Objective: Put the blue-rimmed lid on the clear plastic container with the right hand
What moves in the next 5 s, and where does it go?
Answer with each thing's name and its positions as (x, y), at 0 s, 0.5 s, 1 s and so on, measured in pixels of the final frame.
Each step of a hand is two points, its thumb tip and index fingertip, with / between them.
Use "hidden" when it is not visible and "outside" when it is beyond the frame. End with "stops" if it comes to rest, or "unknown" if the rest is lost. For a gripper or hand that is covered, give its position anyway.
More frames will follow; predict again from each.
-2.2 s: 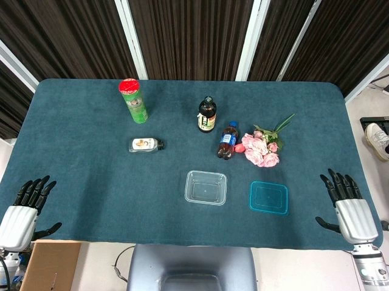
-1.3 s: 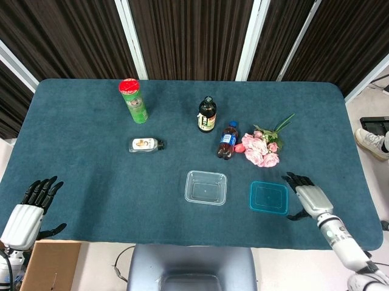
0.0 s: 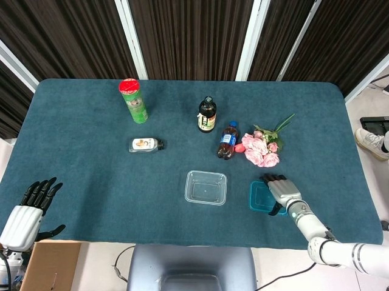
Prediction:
blue-rimmed lid: (269, 198) (269, 198) (269, 198) (269, 197) (268, 194) (266, 190) (259, 186) (237, 184) (219, 185) (210, 186) (209, 186)
right robot hand: (269, 214)/(260, 178) (268, 214)/(260, 178) (268, 214)/(260, 178) (268, 213)/(261, 177) (268, 210)/(261, 175) (265, 206)/(260, 171) (258, 202)/(253, 165) (236, 202)/(230, 163) (219, 203)/(211, 164) (208, 203)/(202, 165) (208, 202)/(201, 165)

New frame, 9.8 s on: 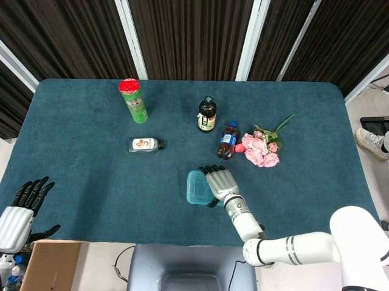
right robot hand: (207, 205)/(199, 168) (209, 205)/(201, 167) (211, 202)/(203, 165) (216, 198)/(208, 172) (215, 196)/(207, 171) (217, 196)/(209, 171) (215, 195)/(208, 173) (215, 195)/(208, 174) (215, 196)/(209, 175) (211, 196)/(205, 173) (203, 196)/(197, 174)

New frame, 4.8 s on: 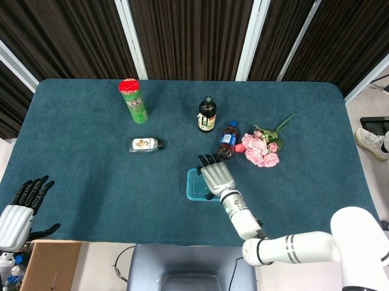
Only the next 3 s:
right robot hand: (205, 197)/(199, 173) (200, 195)/(194, 174) (198, 195)/(193, 174) (198, 195)/(193, 174) (198, 195)/(193, 174) (197, 195)/(193, 174) (203, 192)/(199, 170)

